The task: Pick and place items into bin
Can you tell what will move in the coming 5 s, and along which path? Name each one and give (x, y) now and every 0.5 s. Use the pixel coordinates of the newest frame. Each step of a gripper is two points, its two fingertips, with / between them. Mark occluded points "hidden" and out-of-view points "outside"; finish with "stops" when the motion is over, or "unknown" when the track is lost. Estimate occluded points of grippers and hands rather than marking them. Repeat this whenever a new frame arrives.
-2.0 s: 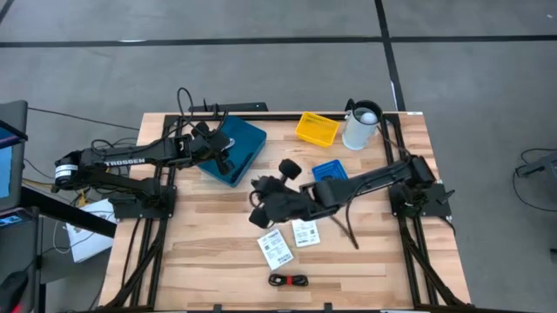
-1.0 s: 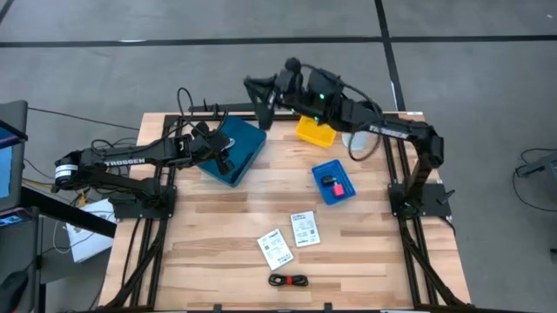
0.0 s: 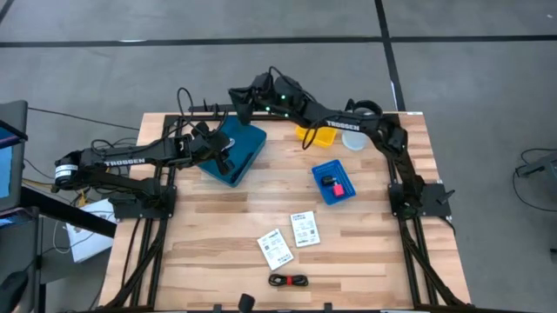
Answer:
green pen: (236, 116) (237, 128) (238, 137) stops
robot's right gripper: (228, 92)/(229, 91) (224, 104)/(225, 103) (224, 104)/(226, 101) (248, 97)/(250, 94) (297, 177)/(297, 173) (297, 239)/(297, 235) (297, 270)/(297, 267) (292, 281)/(292, 275) (291, 286)/(291, 271) (293, 283)/(294, 269) (296, 284)/(296, 272)

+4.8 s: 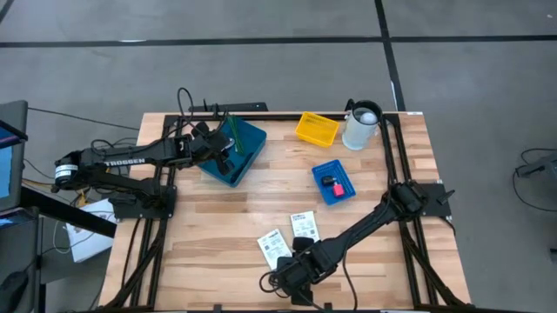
coiled black cable with red strap: (288, 280) (288, 280) (288, 280) (287, 280) (284, 285) (269, 225) (252, 150) (240, 108) (236, 116) (233, 121) (234, 129)
robot's right gripper: (295, 283)/(295, 270) (295, 285)/(295, 273) (298, 289)/(298, 279) (300, 287)/(300, 285) (300, 295)/(300, 292) (277, 243)/(277, 240) (258, 153)/(259, 151) (242, 107)/(243, 106) (240, 125)/(242, 123) (236, 129)/(239, 126) (237, 133)/(240, 128)

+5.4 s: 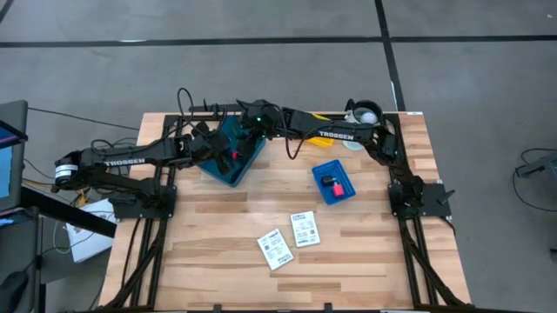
robot's right gripper: (235, 136)/(240, 127) (258, 124)/(262, 114) (288, 123)/(291, 113) (324, 131)/(329, 120) (342, 144)/(345, 132) (341, 171)/(340, 160) (319, 206)/(317, 197) (297, 217)/(294, 208) (287, 217)/(286, 210) (278, 222)/(276, 215) (277, 225)/(275, 218)

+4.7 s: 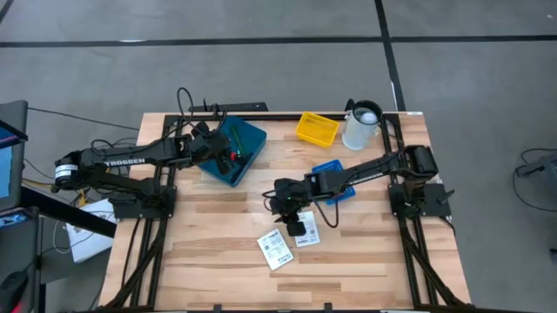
white printed packet: (275, 250) (275, 250) (275, 250) (274, 251) (275, 252) (272, 254) (272, 254) (271, 253) (273, 243) (279, 229) (286, 197)
robot's right gripper: (275, 221)/(273, 215) (278, 230)/(275, 222) (280, 238)/(276, 225) (278, 242)/(273, 230) (277, 245)/(272, 233) (275, 243)/(272, 235) (273, 237)/(273, 237) (275, 236)/(275, 236) (274, 227)/(274, 227) (277, 219)/(277, 219) (288, 190)/(288, 190)

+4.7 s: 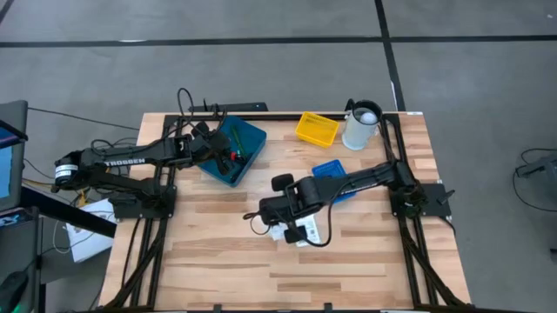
white printed packet: (282, 223) (289, 180) (297, 136) (312, 113) (317, 109) (321, 117) (323, 122) (322, 124) (319, 127) (316, 130) (315, 130)
robot's right gripper: (281, 212)/(281, 212) (291, 173)/(291, 173) (299, 127)/(299, 127) (315, 101)/(315, 101) (322, 93)/(322, 93) (326, 105)/(326, 105) (326, 109)/(326, 109) (325, 112)/(326, 110) (326, 117)/(327, 114) (307, 171)/(307, 167) (303, 221)/(303, 217)

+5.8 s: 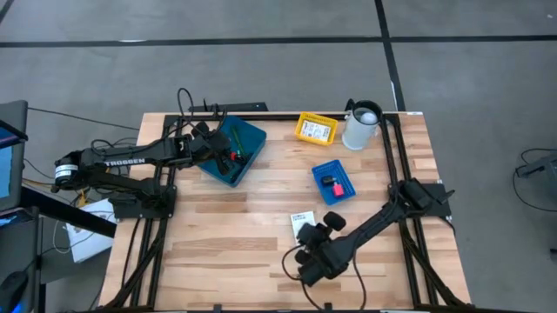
robot's right gripper: (309, 230)/(312, 227) (314, 224)/(317, 221) (326, 224)/(327, 223) (339, 224)/(339, 224) (309, 233)/(310, 231) (307, 223)/(312, 219) (310, 221)/(316, 218) (310, 217)/(316, 214) (312, 216)/(319, 212) (308, 219)/(314, 215) (312, 220)/(312, 219)

